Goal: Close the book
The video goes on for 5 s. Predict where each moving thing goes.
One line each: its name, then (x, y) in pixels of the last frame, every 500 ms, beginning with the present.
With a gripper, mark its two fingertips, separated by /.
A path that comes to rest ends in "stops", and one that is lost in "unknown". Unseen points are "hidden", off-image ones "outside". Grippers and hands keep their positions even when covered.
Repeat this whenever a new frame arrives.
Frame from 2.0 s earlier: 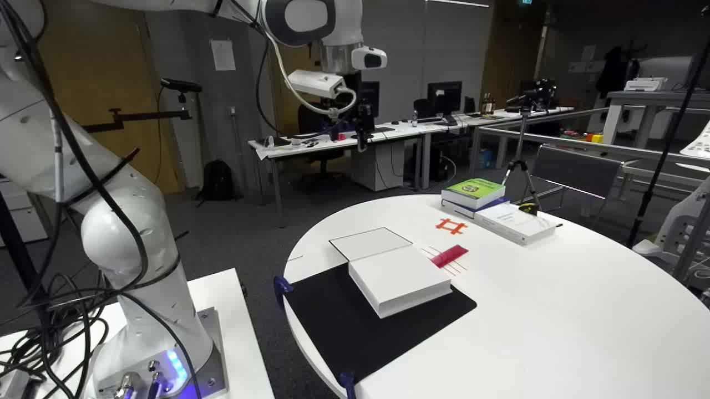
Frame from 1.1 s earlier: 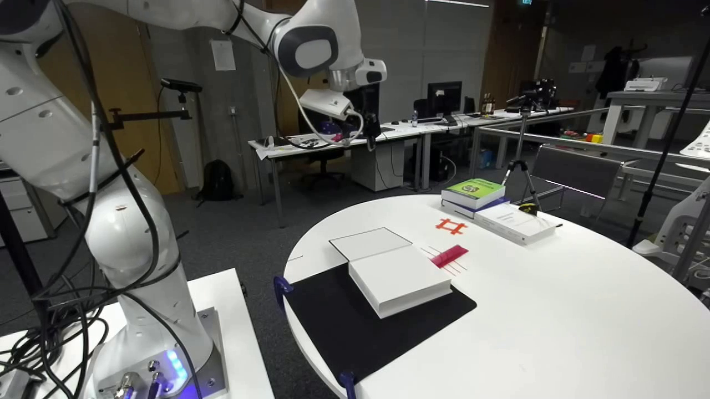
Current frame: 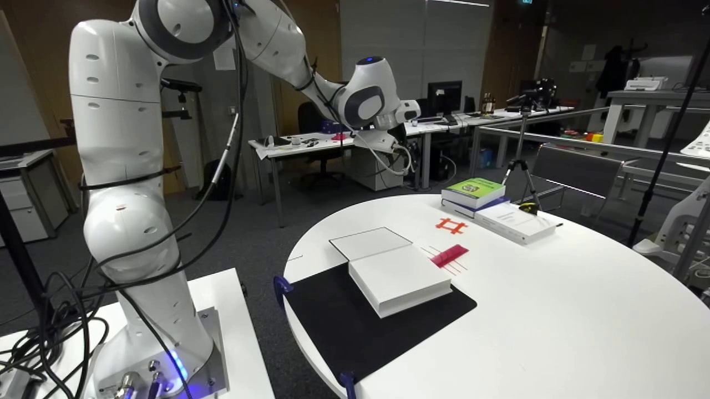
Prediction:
gripper: (415, 170)/(393, 165) (418, 175)/(398, 169) (424, 181)/(403, 174) (426, 197)/(407, 189) (432, 202)/(414, 193) (436, 218)/(419, 210) (425, 227)/(410, 218) (424, 233)/(409, 224) (424, 233)/(409, 224) (422, 234)/(408, 224) (420, 241)/(406, 231)

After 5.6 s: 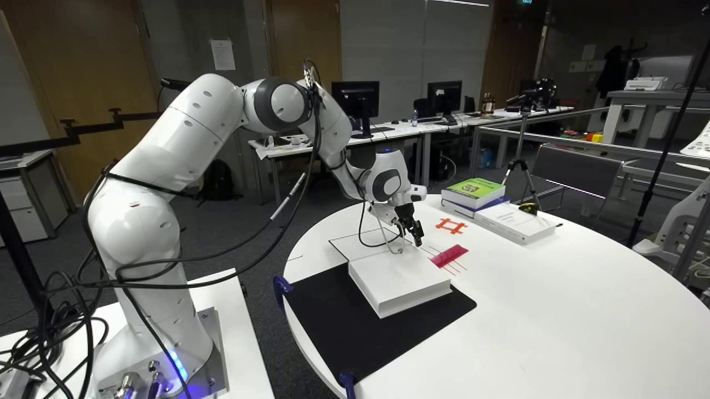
gripper: (419, 245)/(404, 236) (418, 248)/(403, 240) (412, 251)/(395, 244) (412, 245)/(395, 239) (410, 243)/(393, 237) (395, 238)/(378, 231) (376, 241)/(361, 234) (361, 243)/(346, 238) (349, 243)/(334, 239) (337, 243)/(325, 238) (333, 249)/(321, 244)

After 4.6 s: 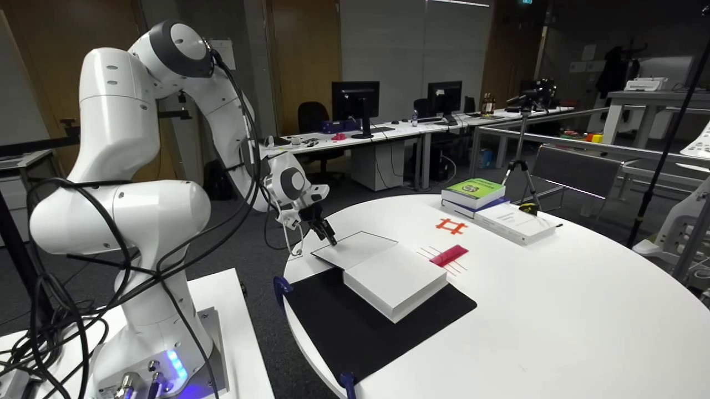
thick dark hardcover book: (382, 273) (382, 273) (382, 273) (382, 273) (382, 273) (382, 273) (382, 273) (383, 272) (388, 266) (394, 260) (398, 255)
gripper: (335, 244)/(323, 238) (333, 251)/(321, 246) (332, 255)/(319, 253) (332, 256)/(316, 258) (332, 255)/(313, 261) (337, 249)/(316, 260) (342, 249)/(320, 263) (346, 245)/(326, 260) (352, 228)/(335, 244) (363, 199)/(345, 215) (377, 189)/(358, 201)

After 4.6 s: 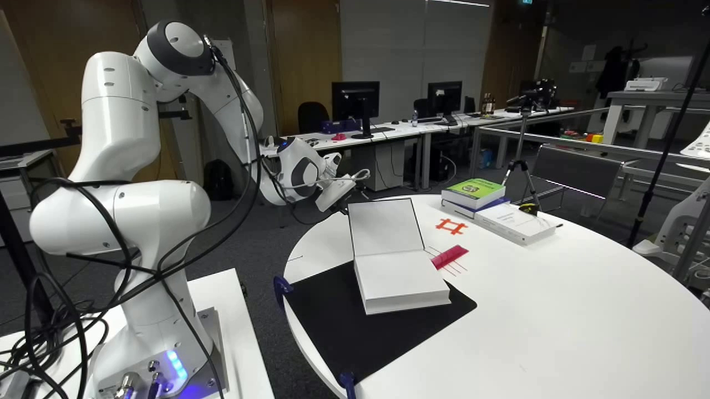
thick dark hardcover book: (395, 258) (398, 255) (399, 255) (399, 255) (399, 256) (401, 269) (403, 280) stops
gripper: (366, 197)/(348, 212) (379, 188)/(360, 199) (388, 182)/(372, 189) (391, 194)/(376, 200) (393, 195)/(379, 201) (403, 200)/(389, 204) (405, 209)/(392, 211) (398, 217)/(385, 213) (398, 215)/(384, 209) (397, 212)/(383, 206) (398, 205)/(385, 198)

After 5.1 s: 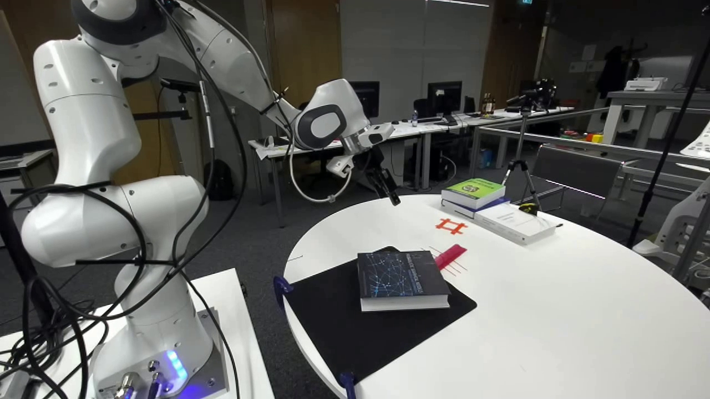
gripper: (398, 204)/(385, 197) (396, 199)/(383, 192) (395, 199)/(383, 193) (395, 199)/(383, 193) (395, 199)/(383, 193) (395, 199)/(383, 193) (395, 199)/(383, 193) (395, 199)/(382, 193) (395, 197)/(384, 190) (410, 189)/(399, 183) (435, 196)/(421, 191)

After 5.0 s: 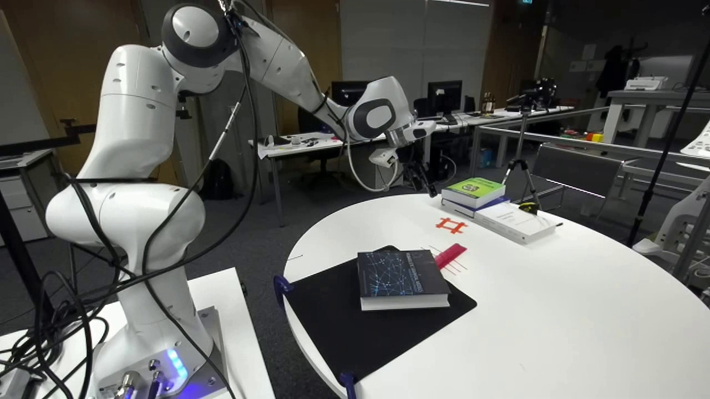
gripper: (435, 196)/(421, 191) (451, 210)/(437, 201) (452, 223)/(438, 212) (453, 238)/(439, 227) (450, 245)/(437, 234) (448, 244)/(435, 232) (449, 248)/(436, 235) (448, 263)/(435, 250) (448, 269)/(435, 256) (443, 271)/(429, 259) (436, 274)/(422, 263)

